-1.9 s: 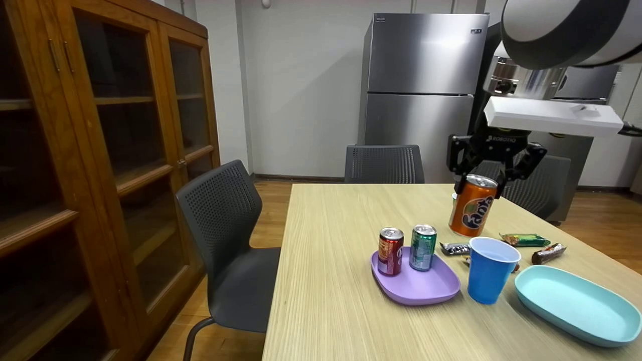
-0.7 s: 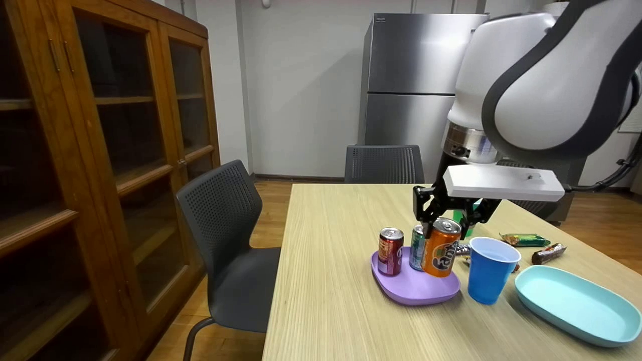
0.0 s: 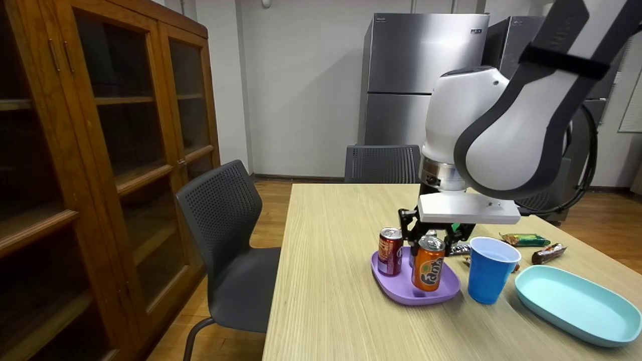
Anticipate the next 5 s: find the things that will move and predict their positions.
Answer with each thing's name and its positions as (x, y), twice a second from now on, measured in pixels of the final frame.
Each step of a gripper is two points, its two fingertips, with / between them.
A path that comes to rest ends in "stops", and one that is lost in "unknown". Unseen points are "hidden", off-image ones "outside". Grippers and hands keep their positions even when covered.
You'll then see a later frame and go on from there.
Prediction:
gripper: (442, 253)/(414, 253) (440, 258)/(413, 259) (444, 255)/(410, 256) (451, 235)/(410, 234) (470, 203)/(428, 200) (491, 182)/(450, 176) (524, 171)/(482, 162) (552, 179)/(510, 170) (551, 181)/(509, 172) (563, 187)/(519, 178) (581, 208)/(536, 197)

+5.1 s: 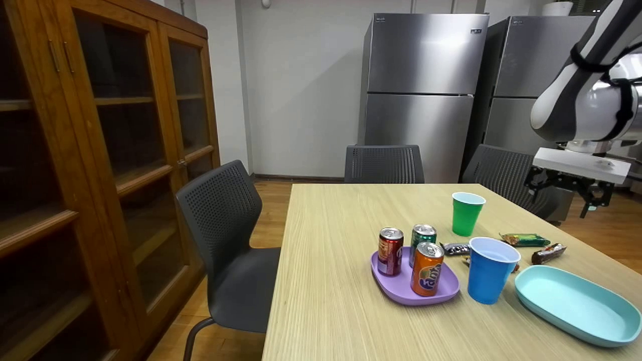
brown chocolate bar: (548, 254) (548, 254) (548, 254) (548, 254) (548, 254) (548, 254) (545, 254) (550, 241) (558, 232) (569, 243) (572, 264)
gripper: (581, 215)/(536, 203) (578, 231)/(534, 219) (572, 244)/(530, 232) (568, 252)/(527, 240) (568, 258)/(528, 246) (567, 259)/(528, 248) (555, 258)/(535, 252) (549, 248)/(542, 246) (564, 238)/(556, 236) (575, 247)/(565, 245) (577, 267)/(566, 265)

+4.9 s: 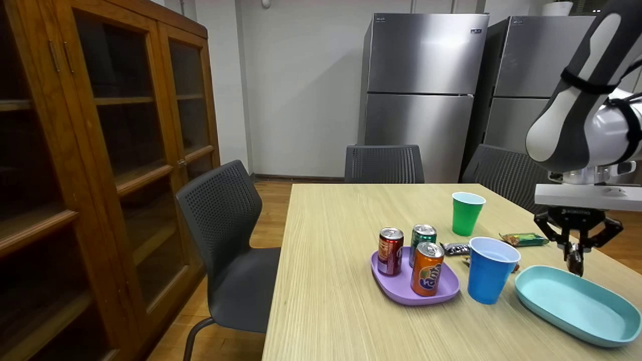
brown chocolate bar: (575, 259) (564, 277) (561, 291) (561, 295) stops
gripper: (579, 261)/(568, 260) (569, 277)/(559, 275) (570, 291)/(559, 289) (580, 280)/(548, 273) (595, 247)/(544, 235) (594, 229)/(548, 215) (580, 233)/(541, 219) (562, 240)/(526, 227) (548, 243)/(515, 230) (539, 244)/(507, 232) (528, 243)/(509, 235)

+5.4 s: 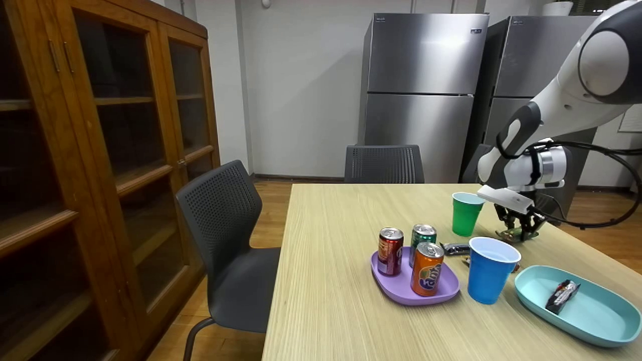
green snack bar: (517, 235) (527, 228) (540, 234) (560, 251) (576, 268) (573, 272) (566, 270) (558, 268) (552, 273) (546, 283) (546, 283)
gripper: (525, 240)/(512, 235) (535, 235)/(522, 229) (552, 241)/(537, 234) (577, 260)/(558, 252) (594, 277)/(572, 269) (592, 280)/(569, 272) (587, 279)/(565, 271) (576, 275)/(554, 268) (573, 277)/(551, 270) (579, 269)/(533, 255) (565, 245)/(518, 231)

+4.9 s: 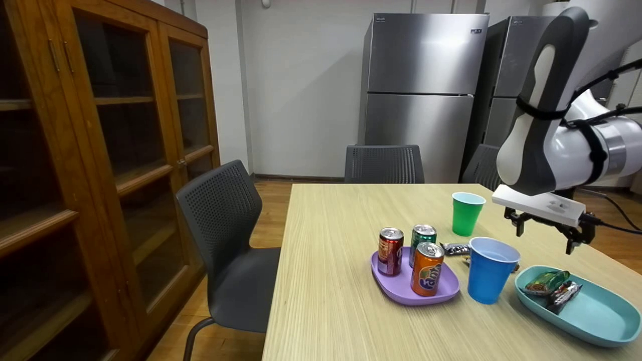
gripper: (568, 250)/(522, 236) (564, 239)/(517, 227) (553, 252)/(508, 238) (543, 258)/(501, 242) (524, 260)/(488, 242) (511, 263)/(479, 244) (508, 268)/(475, 250) (506, 270)/(474, 252) (506, 273)/(474, 255) (498, 272)/(477, 259) (492, 264)/(478, 256)

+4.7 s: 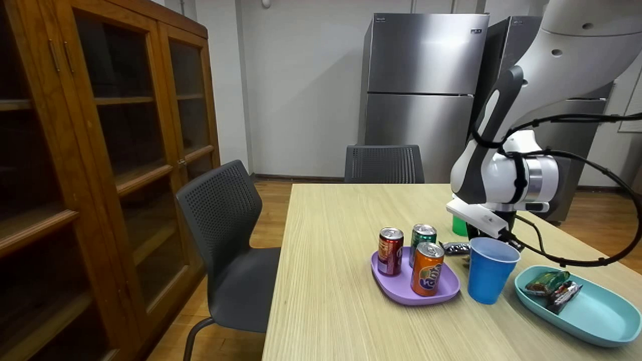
orange and green snack packet: (485, 262) (501, 259) (516, 256) (540, 261) (576, 277) (590, 289) (588, 302) (588, 308) stops
gripper: (495, 270)/(480, 261) (491, 258)/(477, 250) (511, 254)/(495, 245) (553, 270)/(533, 259) (598, 288)/(573, 276) (610, 300)/(583, 289) (606, 309)/(579, 298) (618, 306)/(568, 287) (605, 289)/(550, 268) (564, 267)/(518, 248) (532, 253)/(493, 234)

